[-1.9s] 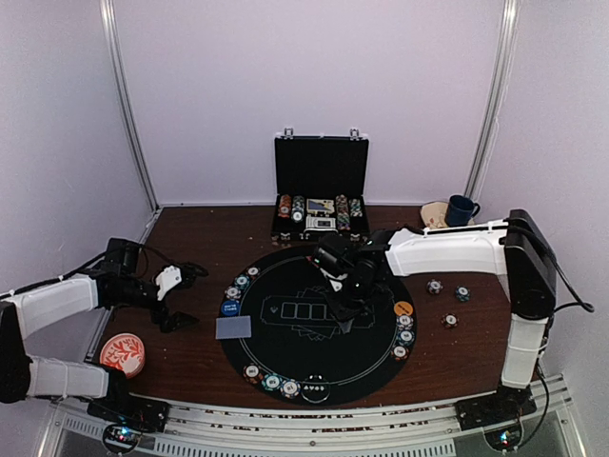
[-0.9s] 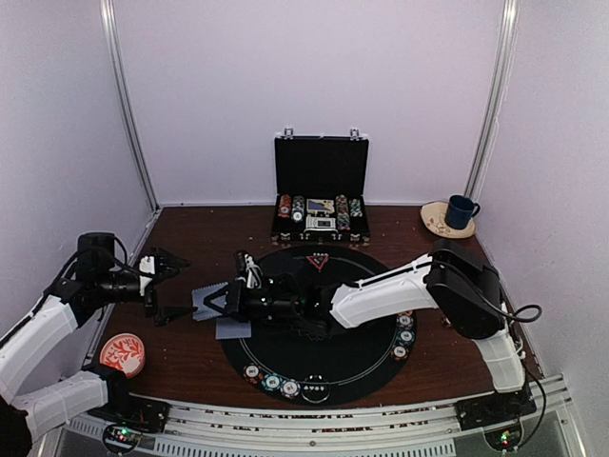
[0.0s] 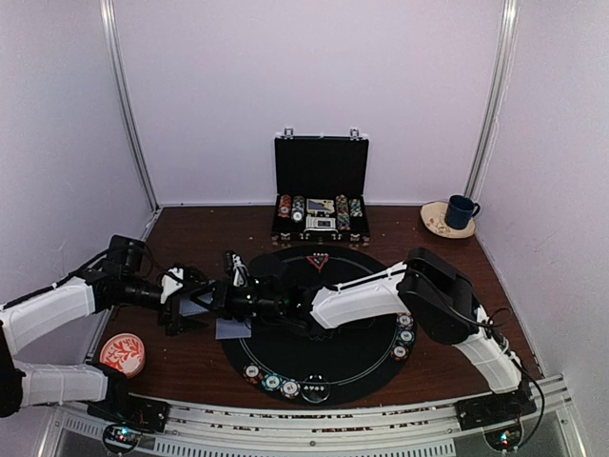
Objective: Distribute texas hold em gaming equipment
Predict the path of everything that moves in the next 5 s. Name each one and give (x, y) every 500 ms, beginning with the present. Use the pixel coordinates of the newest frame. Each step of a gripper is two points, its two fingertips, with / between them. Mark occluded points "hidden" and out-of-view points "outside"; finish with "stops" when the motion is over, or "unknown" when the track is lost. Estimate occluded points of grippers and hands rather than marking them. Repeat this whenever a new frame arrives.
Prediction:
blue-backed card deck: (197, 302) (197, 303) (196, 304) (196, 305) (198, 308) (199, 312) stops
blue-backed playing card: hidden hidden hidden hidden hidden (200, 311) (200, 312) (202, 312) (204, 312) (209, 313) (237, 304)
robot's left gripper: (206, 285)/(207, 324) (205, 286)/(207, 322) (206, 291)/(207, 318) (207, 291)/(208, 317) (206, 297)/(208, 321) (205, 305)/(206, 328) stops
robot's right gripper: (194, 297)/(197, 299) (190, 296)/(193, 298) (192, 300)/(195, 302) (194, 300)/(197, 302) (196, 299)/(203, 303) (202, 308)/(210, 311) (206, 311)/(211, 313) (210, 308)/(216, 310) (216, 309)/(220, 311) (222, 310)/(222, 310) (248, 302)/(248, 302)

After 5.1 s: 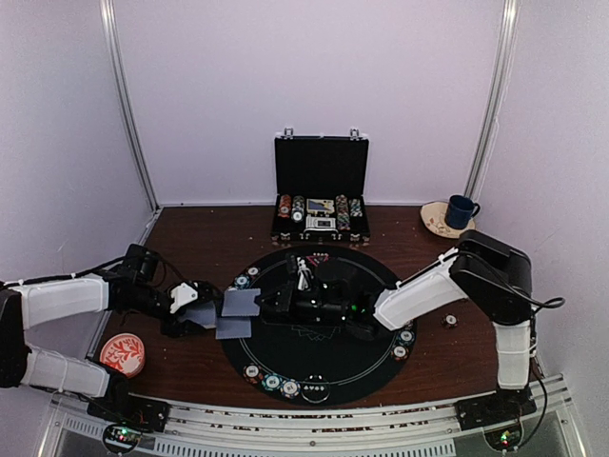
blue-backed playing card: (241, 303) (295, 325) (330, 345) (338, 364) (346, 373) (349, 374) stops
robot's right gripper: (256, 301)/(256, 301) (312, 328)/(312, 328) (346, 353)/(346, 353) (356, 374)/(356, 374) (363, 381)/(363, 381) (361, 380)/(367, 386) (358, 380)/(371, 390) (347, 350)/(380, 364) (308, 295)/(343, 304) (228, 309)/(252, 313) (202, 303)/(220, 309)

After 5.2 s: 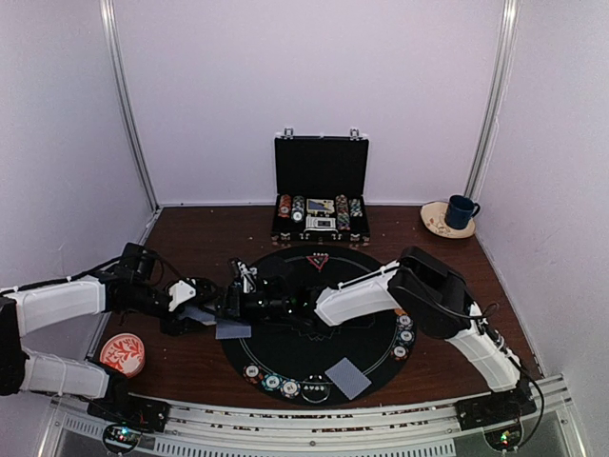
blue-backed playing card: hidden (199, 311) (202, 312) (208, 313) (226, 301) (283, 282) (327, 285) (371, 289) (392, 289) stops
robot's right gripper: (201, 305)/(219, 311) (203, 309)/(215, 314) (211, 309)/(220, 313) (218, 309)/(218, 309) (239, 295)/(239, 295) (297, 276)/(297, 276) (369, 264)/(369, 264) (398, 282)/(398, 282) (401, 284)/(402, 284) (400, 279)/(412, 283) (375, 246)/(396, 252)

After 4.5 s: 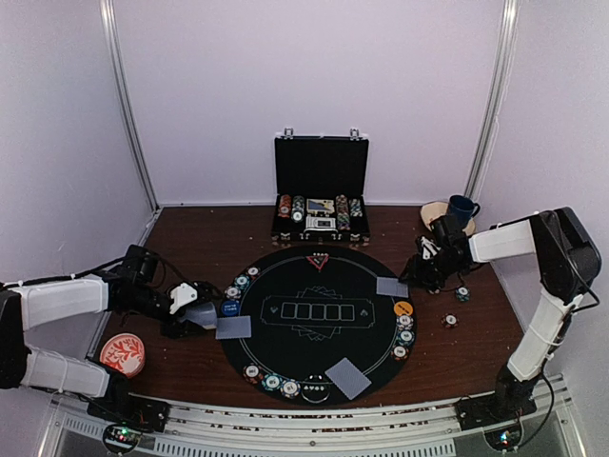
robot's right gripper: (400, 279)/(412, 283) (375, 246)/(396, 252) (257, 287)/(279, 290) (220, 301)/(237, 308) (200, 308)/(216, 314) (202, 314)/(214, 318) (210, 313)/(218, 315) (216, 314)/(218, 314) stops

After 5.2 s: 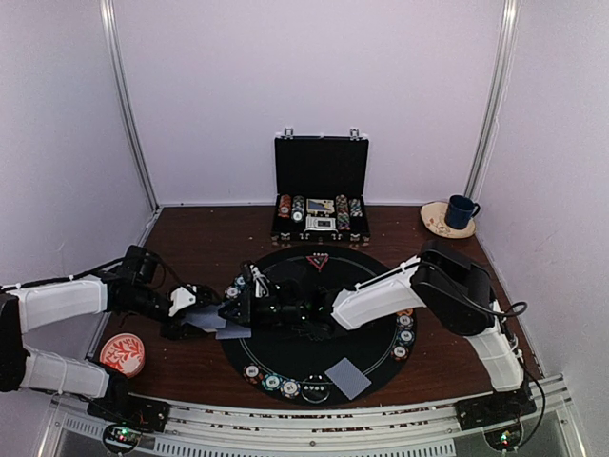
blue-backed playing card: (209, 317) (237, 305) (235, 311) (233, 318) (232, 322) stops
robot's right gripper: (222, 312)/(222, 312) (251, 300)/(251, 300) (249, 298)/(249, 298) (242, 313)/(242, 313) (243, 317)/(243, 317) (242, 320)/(247, 321) (240, 317)/(251, 319) (245, 306)/(261, 307) (210, 316)/(227, 318) (200, 314)/(217, 317) (205, 315)/(219, 317)

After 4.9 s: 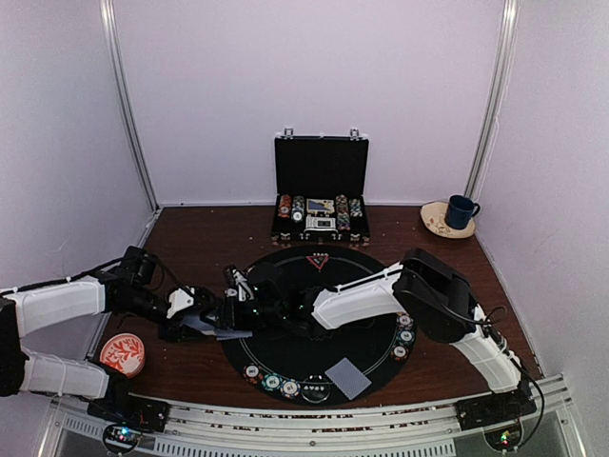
blue-backed playing card: (200, 319) (205, 319) (212, 319) (243, 308) (296, 325) (334, 340) (349, 359) (346, 368) (344, 375) stops
robot's right gripper: (204, 315)/(219, 317) (216, 315)/(225, 316) (224, 316)/(224, 316) (252, 308)/(252, 308) (314, 327)/(314, 327) (353, 347)/(353, 347) (365, 366)/(365, 366) (363, 374)/(363, 374) (359, 382)/(359, 382) (362, 381)/(363, 382) (357, 386)/(363, 389)

